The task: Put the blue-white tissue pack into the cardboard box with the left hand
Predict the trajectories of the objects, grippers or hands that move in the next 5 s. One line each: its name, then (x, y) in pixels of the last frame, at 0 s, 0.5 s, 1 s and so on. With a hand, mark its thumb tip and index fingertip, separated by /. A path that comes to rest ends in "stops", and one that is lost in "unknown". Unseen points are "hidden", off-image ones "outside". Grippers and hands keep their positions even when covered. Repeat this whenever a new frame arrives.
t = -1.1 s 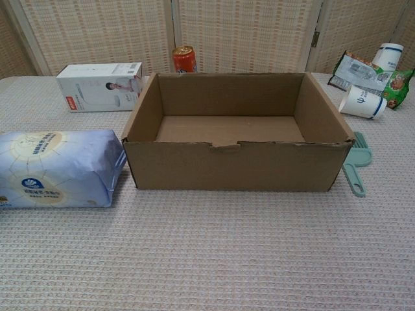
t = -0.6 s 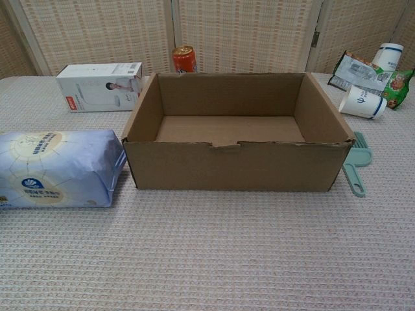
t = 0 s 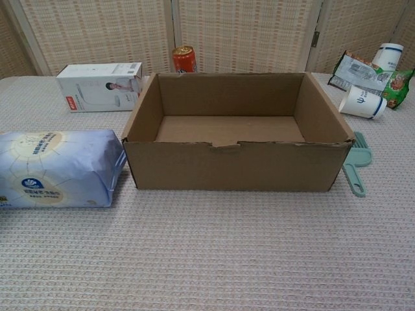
blue-white tissue pack: (41, 168) (41, 168) (41, 168) (41, 168) (41, 168) (41, 169) (33, 166) (5, 132) (13, 63) (112, 23) (224, 43)
left robot hand: outside (0, 193)/(26, 115) (15, 189)/(59, 116) (30, 187)/(70, 122) (33, 187)/(72, 127) (29, 191)/(67, 134) (23, 182)/(53, 133) (0, 148)/(21, 95) (0, 79)/(23, 19) (101, 32)/(118, 0) (206, 59)/(230, 0)

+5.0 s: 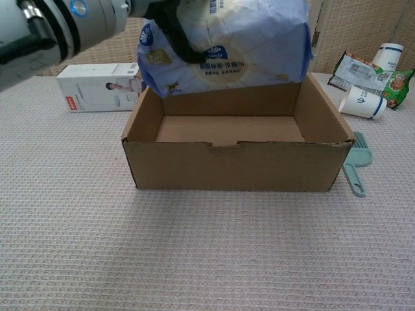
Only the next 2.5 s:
blue-white tissue pack: (224, 43) (244, 55) (234, 75) (230, 122) (222, 124) (222, 124)
left robot hand: (206, 59)/(230, 0) (226, 74)/(249, 13) (219, 82)/(243, 22) (204, 74)/(235, 8) (156, 47)/(185, 0) outside

